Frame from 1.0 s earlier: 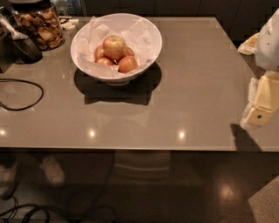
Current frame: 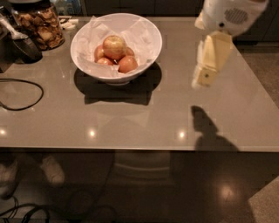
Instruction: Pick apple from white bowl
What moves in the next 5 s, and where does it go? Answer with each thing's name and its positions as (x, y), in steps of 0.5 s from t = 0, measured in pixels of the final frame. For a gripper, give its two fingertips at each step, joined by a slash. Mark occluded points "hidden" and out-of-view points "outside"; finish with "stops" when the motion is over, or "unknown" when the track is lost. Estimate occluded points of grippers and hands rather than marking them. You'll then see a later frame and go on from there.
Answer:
robot gripper: (197, 86)/(196, 25) (174, 71)/(176, 14) (161, 67)/(167, 13) (150, 62)/(156, 12) (142, 59)/(149, 11) (133, 54)/(140, 9) (127, 51)/(134, 8) (123, 50)/(131, 8) (122, 49)/(129, 8) (121, 50)/(128, 9) (118, 51)/(125, 12)

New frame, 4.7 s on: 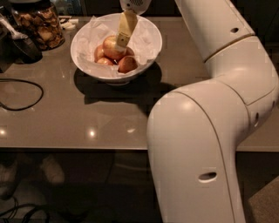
red-yellow apple: (115, 47) (115, 47) (115, 47) (115, 47) (115, 47) (115, 47) (115, 47) (114, 47) (114, 47) (114, 46) (114, 38)
robot gripper: (119, 50)/(126, 10) (117, 52)/(124, 12) (116, 55)/(122, 16) (115, 58)/(121, 20) (114, 60)/(120, 23) (114, 62)/(120, 26) (114, 64)/(119, 28) (114, 62)/(118, 32) (115, 60)/(117, 36) (114, 57)/(117, 37) (114, 50)/(116, 29)

